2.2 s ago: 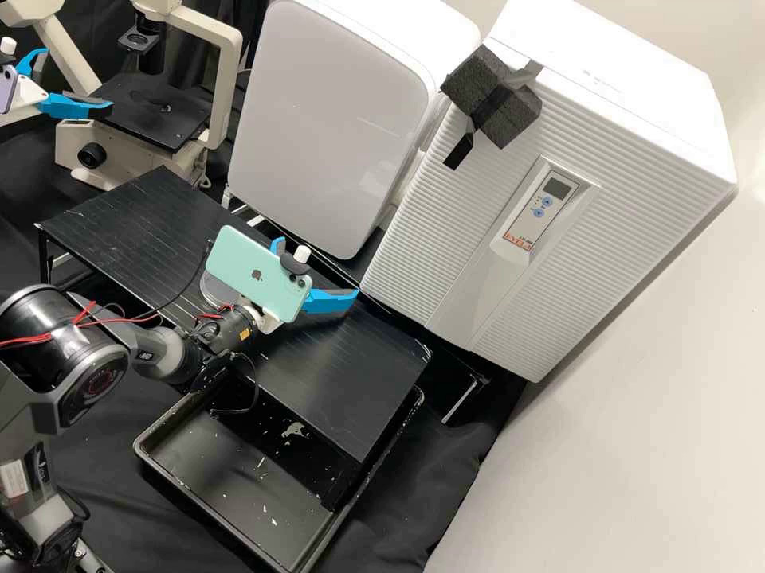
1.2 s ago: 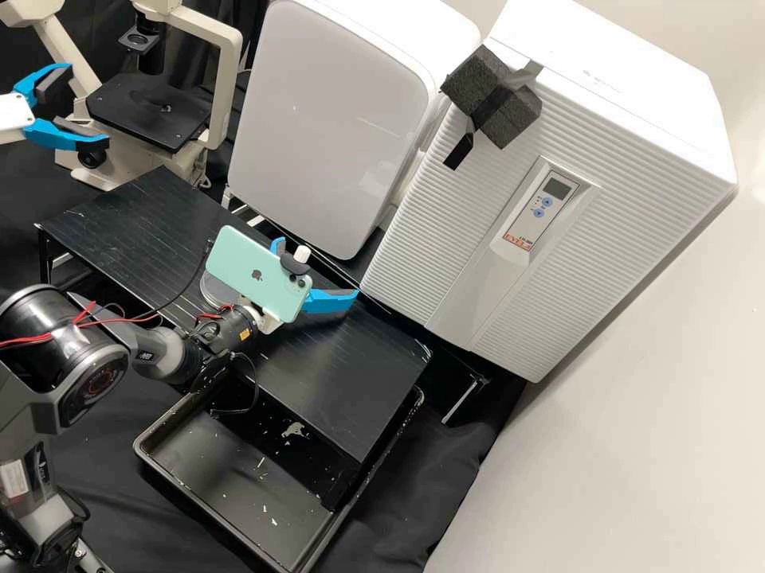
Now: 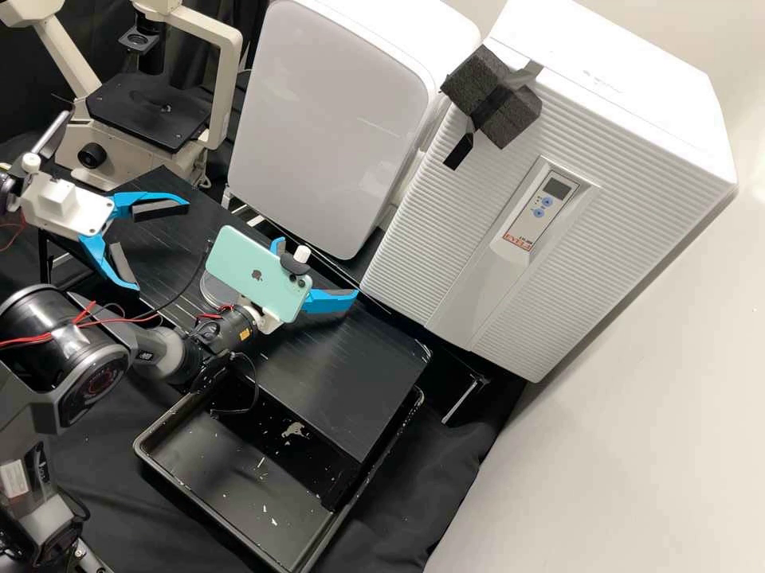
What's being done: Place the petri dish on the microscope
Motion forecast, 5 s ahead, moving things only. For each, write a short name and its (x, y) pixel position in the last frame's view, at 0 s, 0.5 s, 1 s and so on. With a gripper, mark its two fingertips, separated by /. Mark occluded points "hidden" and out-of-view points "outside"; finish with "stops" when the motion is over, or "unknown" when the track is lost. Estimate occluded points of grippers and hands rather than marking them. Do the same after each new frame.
clear petri dish: (227, 285) (227, 285) (227, 285) (227, 285) (227, 285) (227, 285) (227, 285) (227, 284) (227, 283) (226, 282) (211, 275)
left gripper: (189, 203)/(139, 288) (206, 217)/(161, 299) (224, 231)/(182, 311) (236, 234)/(199, 312) (244, 233)/(211, 308) (246, 239)/(216, 311) (246, 244)/(218, 312) (242, 250)/(221, 309) (239, 257)/(224, 306) (238, 258)/(225, 306) (224, 251)/(212, 302)

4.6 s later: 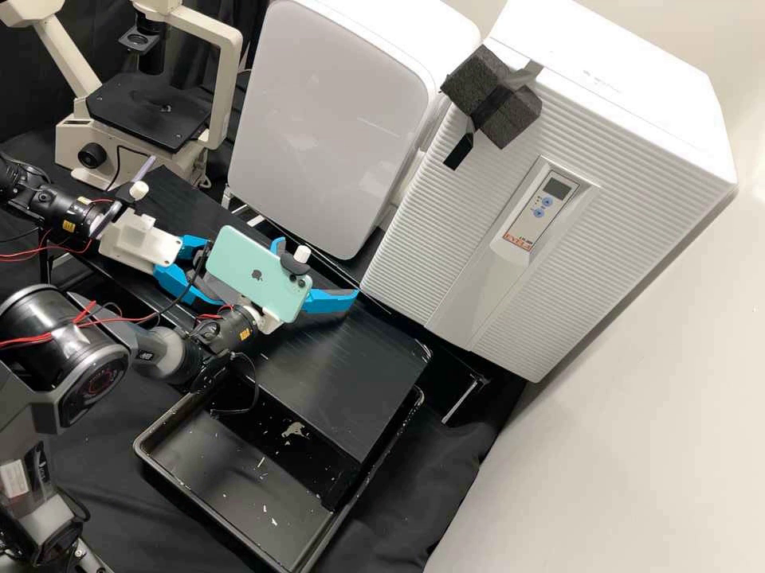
clear petri dish: (226, 282) (207, 273) (177, 238) (147, 204) (114, 167) (92, 143) (88, 129) (89, 108) (105, 102) (122, 97) (125, 96)
left gripper: (238, 258)/(225, 306) (220, 249)/(209, 301) (182, 213)/(182, 261) (145, 177)/(155, 222) (105, 141)/(128, 181) (79, 119)/(111, 154) (74, 105)/(105, 139) (72, 84)/(107, 117) (87, 80)/(124, 112) (102, 75)/(141, 107) (106, 74)/(144, 107)

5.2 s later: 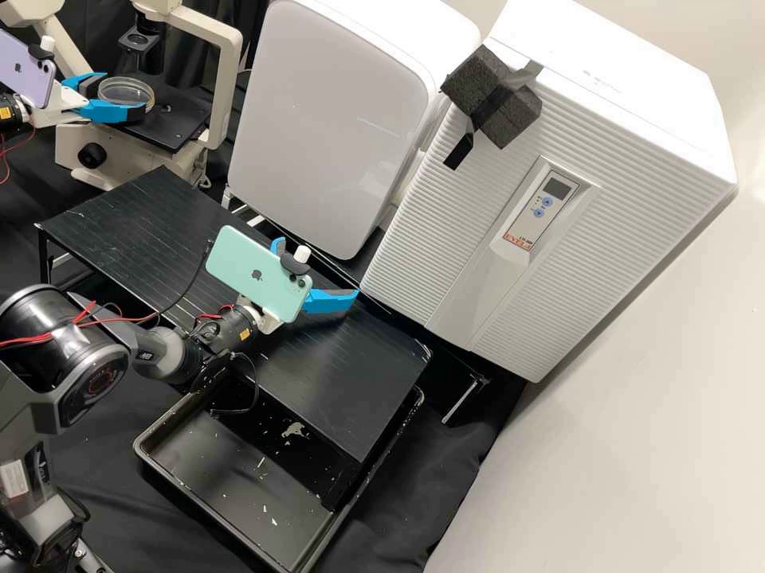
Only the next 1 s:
left gripper: (108, 73)/(146, 106) (102, 73)/(148, 111) (62, 86)/(119, 130)

